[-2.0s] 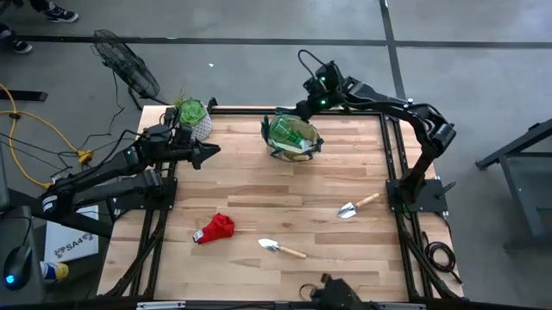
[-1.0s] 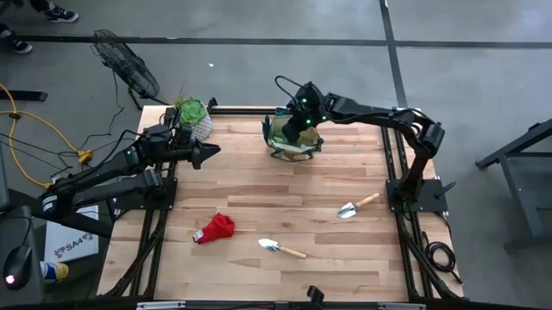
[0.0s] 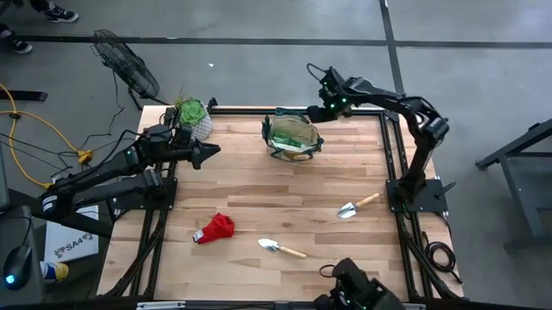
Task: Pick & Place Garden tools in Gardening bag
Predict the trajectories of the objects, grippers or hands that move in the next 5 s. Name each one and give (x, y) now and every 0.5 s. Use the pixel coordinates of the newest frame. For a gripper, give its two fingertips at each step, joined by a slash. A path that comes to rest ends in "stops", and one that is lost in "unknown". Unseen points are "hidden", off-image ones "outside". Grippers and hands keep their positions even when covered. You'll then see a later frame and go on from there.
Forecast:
green and tan gardening bag: (292, 137) (292, 137) (291, 138) (287, 143) (284, 147) stops
green spray bottle: (287, 139) (287, 139) (287, 140) (283, 144) (280, 148) stops
robot's left gripper: (219, 147)/(220, 149) (219, 147)/(220, 149) (219, 147)/(220, 149) (219, 149)/(221, 151) (220, 156)/(221, 159) (215, 163)/(216, 165) (225, 197)/(227, 200) (224, 228)/(225, 233) (220, 238)/(222, 243) (218, 244)/(222, 252) (213, 219)/(218, 231)
robot's right gripper: (318, 121)/(318, 121) (312, 130)/(313, 130) (315, 143)/(315, 143) (310, 163)/(311, 163) (315, 175)/(315, 175) (329, 158)/(330, 157) (340, 159)/(343, 153) (344, 162)/(347, 155) stops

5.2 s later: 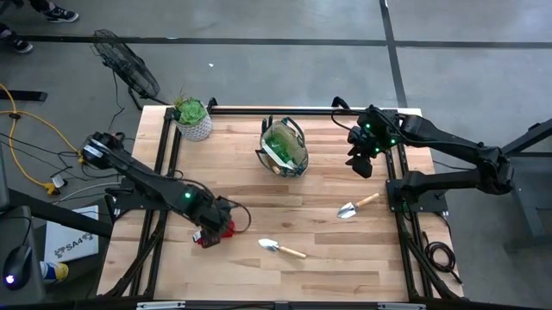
red glove: (215, 230) (216, 232) (216, 233) (249, 209) (274, 179) (287, 141) (291, 145) (294, 151) stops
robot's left gripper: (212, 218)/(215, 231) (214, 222)/(216, 235) (217, 230)/(218, 238) (234, 227)/(234, 228) (271, 174)/(272, 175) (280, 140)/(280, 142) (282, 138)/(282, 139) (285, 148)/(284, 149) (291, 153)/(288, 156) (293, 143)/(286, 156) (294, 137)/(287, 151)

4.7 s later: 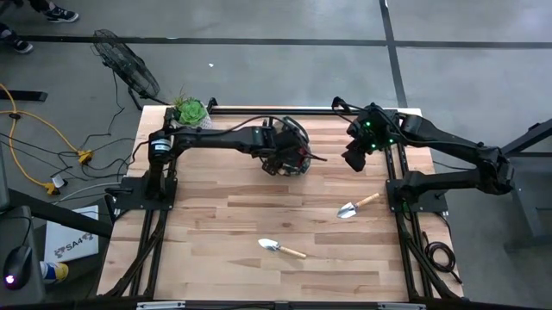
green and tan gardening bag: (285, 147) (285, 147) (285, 147) (285, 147) (285, 147) (285, 147) (285, 148) (285, 152) (283, 159) (275, 168) (265, 175)
red glove: (295, 154) (294, 154) (292, 154) (292, 154) (292, 153) (292, 152) (291, 152) (289, 155) (284, 162) (275, 169) (265, 178)
robot's left gripper: (292, 141)/(285, 155) (291, 140)/(284, 155) (265, 159)/(259, 173) (275, 158)/(269, 174) (297, 158)/(294, 175) (297, 163)/(296, 178) (295, 167)/(295, 173) (298, 172)/(298, 172) (286, 182)/(285, 182) (266, 186)/(266, 186) (253, 191)/(253, 191)

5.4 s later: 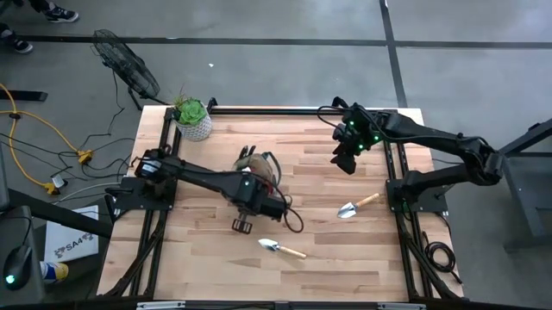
green and tan gardening bag: (255, 182) (250, 184) (245, 187) (242, 189) stops
red glove: (256, 186) (251, 188) (247, 190) stops
robot's left gripper: (252, 203)/(252, 203) (242, 205)/(242, 205) (243, 205)/(243, 210) (243, 204)/(242, 216) (246, 204)/(246, 215) (247, 199)/(248, 211) (247, 179)/(251, 190) (234, 165)/(244, 171) (230, 159)/(240, 166) (225, 163)/(235, 169) (222, 168)/(232, 173)

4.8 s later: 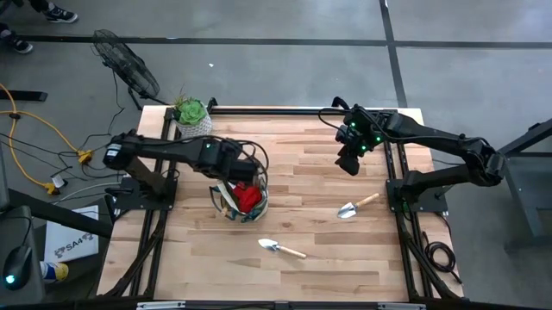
green and tan gardening bag: (241, 189) (241, 189) (242, 189) (243, 189) (247, 189) (250, 189) (251, 189) (252, 189) (256, 190) (262, 191) (268, 197)
red glove: (245, 193) (245, 193) (245, 193) (245, 193) (247, 192) (250, 192) (251, 192) (251, 191) (254, 192) (259, 194) (263, 197)
green spray bottle: hidden hidden hidden hidden hidden (257, 184) (258, 184) (259, 184) (263, 186) (270, 189) (276, 196)
robot's left gripper: (224, 164)/(234, 170) (203, 183)/(214, 186) (196, 196)/(205, 196) (201, 193)/(201, 193) (217, 183)/(217, 183) (230, 164)/(230, 164) (238, 149)/(238, 149) (223, 163)/(223, 163) (235, 173)/(235, 173) (250, 172)/(250, 172) (265, 173)/(265, 173)

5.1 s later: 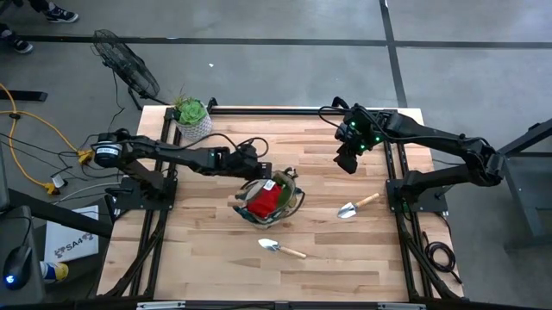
robot's left gripper: (267, 172)/(267, 172) (267, 166)/(267, 166) (254, 155)/(254, 155) (240, 157)/(240, 157) (237, 158)/(237, 158) stops
robot's right gripper: (333, 160)/(336, 153) (336, 162)/(339, 155) (344, 168)/(348, 162) (346, 174)/(353, 170) (346, 186)/(356, 187) (357, 186)/(366, 190) (367, 194)/(376, 199) (375, 196)/(383, 201) (373, 195)/(381, 201) (370, 192)/(378, 198) (370, 191)/(375, 194)

